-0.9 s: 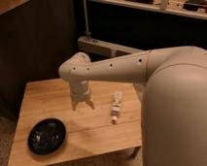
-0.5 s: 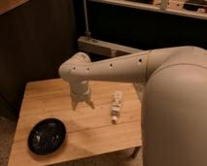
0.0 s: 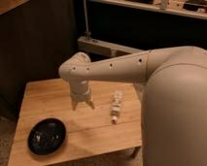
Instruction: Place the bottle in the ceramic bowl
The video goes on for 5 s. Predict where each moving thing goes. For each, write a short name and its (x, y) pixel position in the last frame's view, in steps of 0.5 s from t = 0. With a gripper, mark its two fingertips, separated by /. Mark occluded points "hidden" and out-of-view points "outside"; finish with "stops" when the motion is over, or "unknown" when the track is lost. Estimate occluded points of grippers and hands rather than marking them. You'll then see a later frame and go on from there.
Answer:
robot's right gripper: (73, 108)/(93, 106) (73, 108)/(93, 106) (73, 108)/(93, 106) (75, 106)/(95, 104) (87, 97)/(106, 96) (102, 93)/(119, 94) (106, 91)/(122, 92) (107, 96)/(124, 97) (107, 100)/(123, 101) (108, 100)/(122, 102) (111, 101)/(114, 101)

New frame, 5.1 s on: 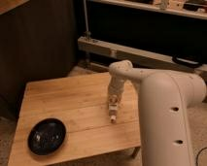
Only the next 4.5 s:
clear plastic bottle with white cap: (113, 106) (99, 101) (82, 98) (61, 102) (47, 109) (42, 116) (42, 121) (42, 126) (44, 128) (43, 129)
robot's right gripper: (111, 101)/(113, 101) (99, 98)/(101, 98) (82, 94)/(83, 94) (61, 98)/(62, 97) (47, 104)/(48, 103) (40, 113)/(41, 112) (39, 117)/(40, 116) (36, 125)/(39, 120) (36, 134)/(44, 119) (35, 134)/(44, 119)

